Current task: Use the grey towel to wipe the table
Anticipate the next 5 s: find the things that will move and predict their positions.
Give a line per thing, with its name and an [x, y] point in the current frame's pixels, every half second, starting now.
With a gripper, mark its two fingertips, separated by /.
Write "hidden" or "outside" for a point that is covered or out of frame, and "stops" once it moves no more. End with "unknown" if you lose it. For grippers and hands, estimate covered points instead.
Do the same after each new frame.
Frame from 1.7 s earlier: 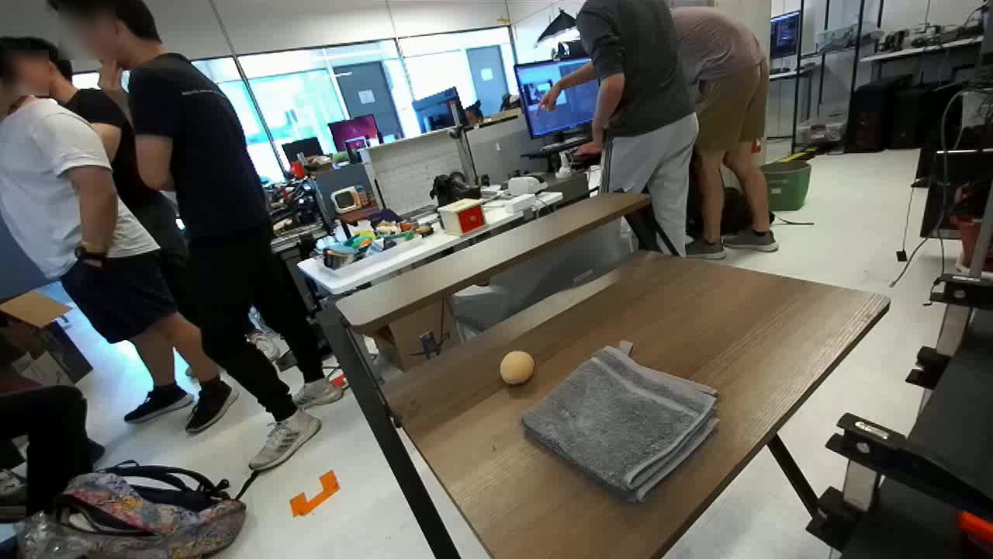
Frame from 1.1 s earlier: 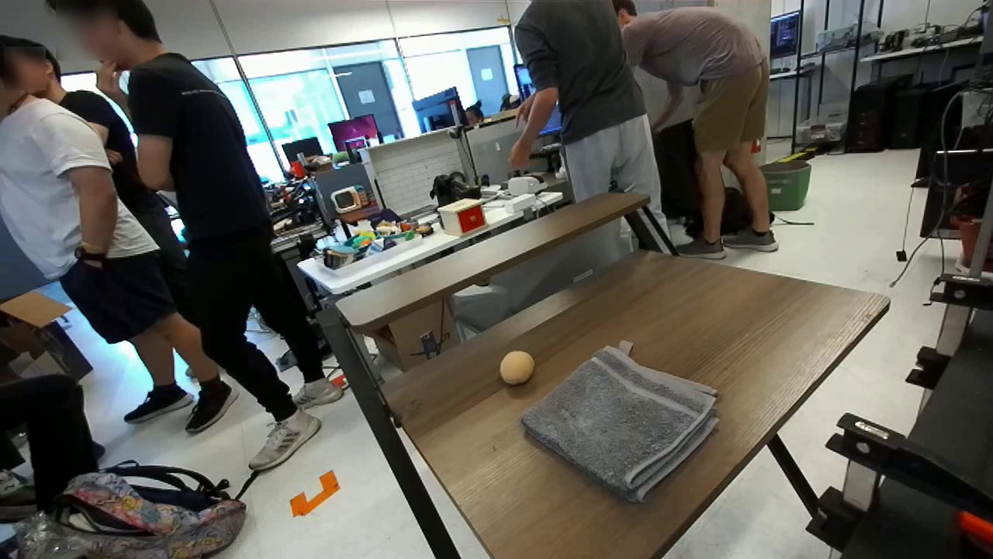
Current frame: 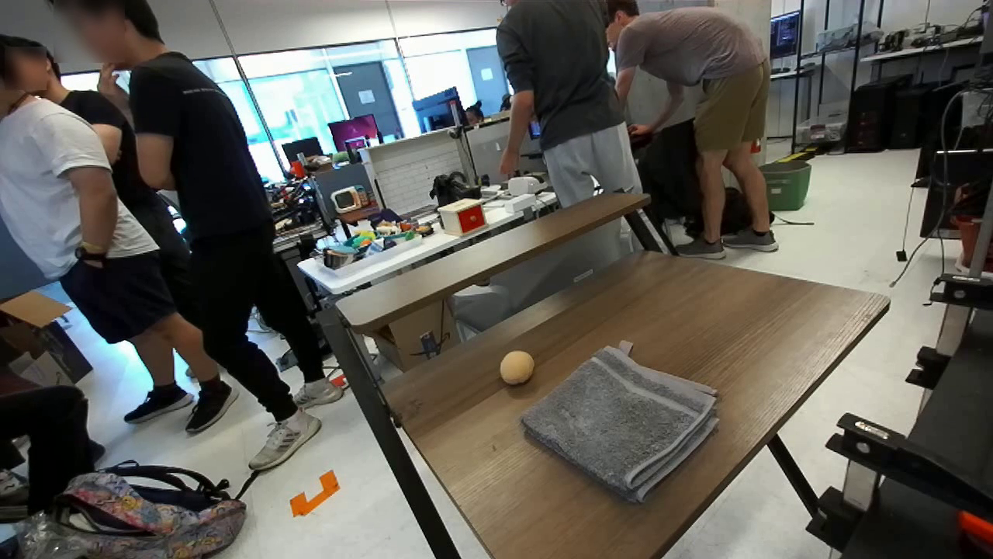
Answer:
gripper: outside outside outside [881, 49]/[812, 43] [874, 58]/[804, 55] [841, 154]/[770, 165] [801, 271]/[733, 292] [789, 268]/[722, 288] [684, 282]/[613, 293] [651, 375]/[581, 387] [651, 417]/[581, 430]

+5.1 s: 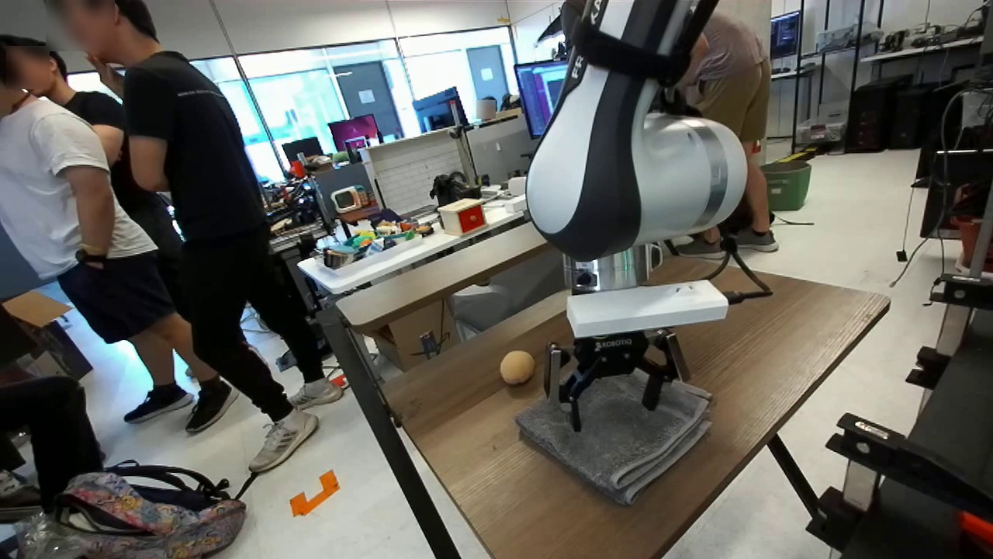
grey towel: [614, 422] [632, 371] [650, 320] [650, 283] [565, 324] [565, 350] [645, 357] [750, 339] [804, 321] [755, 342] [670, 422]
tan egg: [517, 368] [517, 368] [517, 368] [517, 368] [508, 387] [514, 400] stops
gripper: [651, 416]/[580, 428] [705, 371]/[641, 376] [719, 307]/[666, 301] [669, 291]/[625, 277] [570, 341]/[523, 320] [574, 366]/[521, 347] [675, 358]/[614, 356] [785, 349]/[715, 354] [837, 329]/[763, 334] [785, 354]/[714, 358] [688, 457]/[608, 461]

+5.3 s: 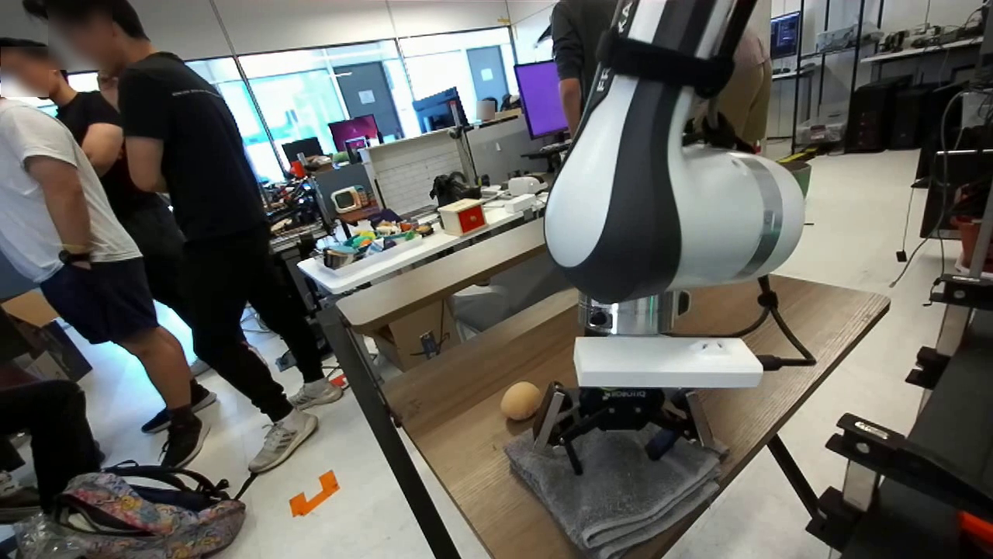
grey towel: [614, 475] [664, 370] [652, 326] [619, 304] [555, 319] [507, 341] [505, 345] [572, 324] [639, 304] [701, 290] [745, 306]
tan egg: [521, 401] [540, 379] [537, 381] stops
gripper: [658, 481]/[576, 483] [694, 380]/[628, 380] [720, 331]/[661, 330] [640, 310]/[593, 299] [577, 326]/[533, 309] [523, 358]/[475, 337] [527, 355]/[481, 334] [621, 324]/[575, 308] [705, 304]/[655, 292] [724, 306]/[671, 300] [770, 338]/[705, 345]

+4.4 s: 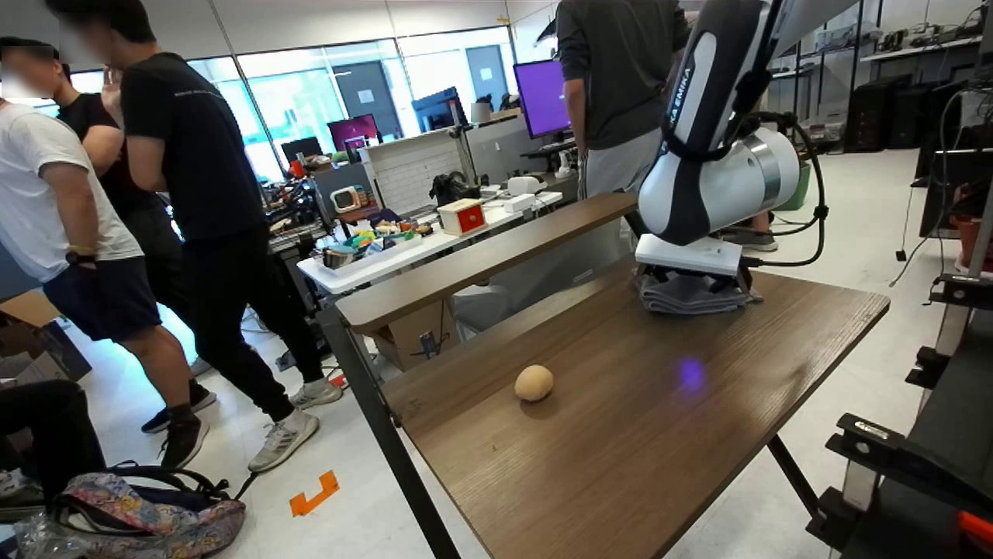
grey towel: [692, 287] [736, 303] [781, 318] [777, 319] [765, 318] [713, 360] [676, 389] [642, 402] stops
gripper: [716, 304]/[665, 295] [760, 332]/[697, 337] [806, 326]/[738, 338] [848, 302]/[779, 313] [792, 323]/[726, 331] [747, 373]/[679, 381] [695, 390]/[626, 395] [571, 338]/[494, 327] [572, 328]/[498, 316] [592, 342]/[528, 338] [569, 372]/[508, 368]

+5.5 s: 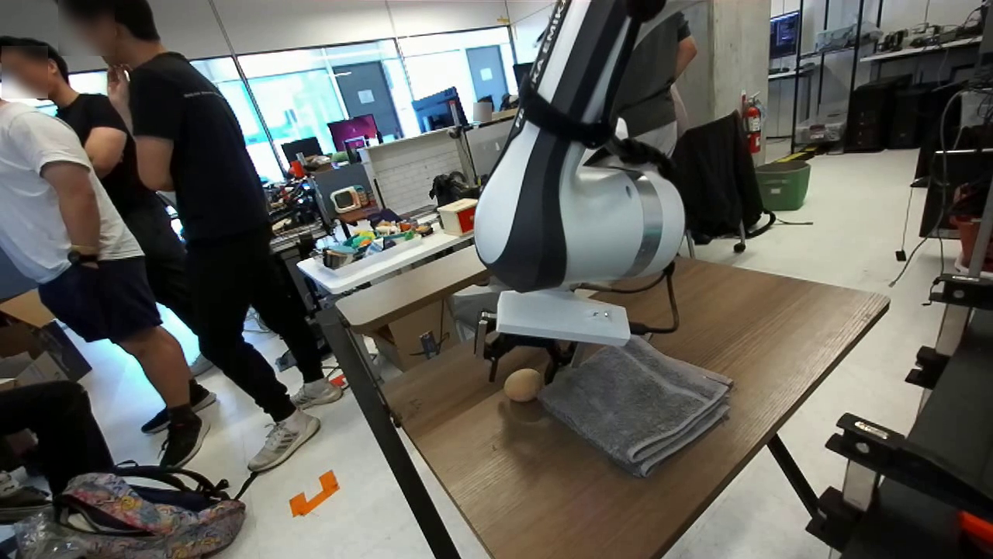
tan egg: [523, 385] [519, 392] [518, 393] [518, 394] [517, 394] [515, 394] [524, 383] [557, 342] [597, 306] [647, 280] [678, 263]
gripper: [545, 381]/[494, 377] [521, 380]/[504, 378] [513, 367]/[501, 365] [515, 368]/[468, 362] [529, 377]/[465, 370] [540, 393]/[475, 387] [537, 405]/[506, 403] [541, 374]/[532, 374] [631, 302]/[623, 302] [712, 267]/[705, 266] [677, 272]/[671, 271]

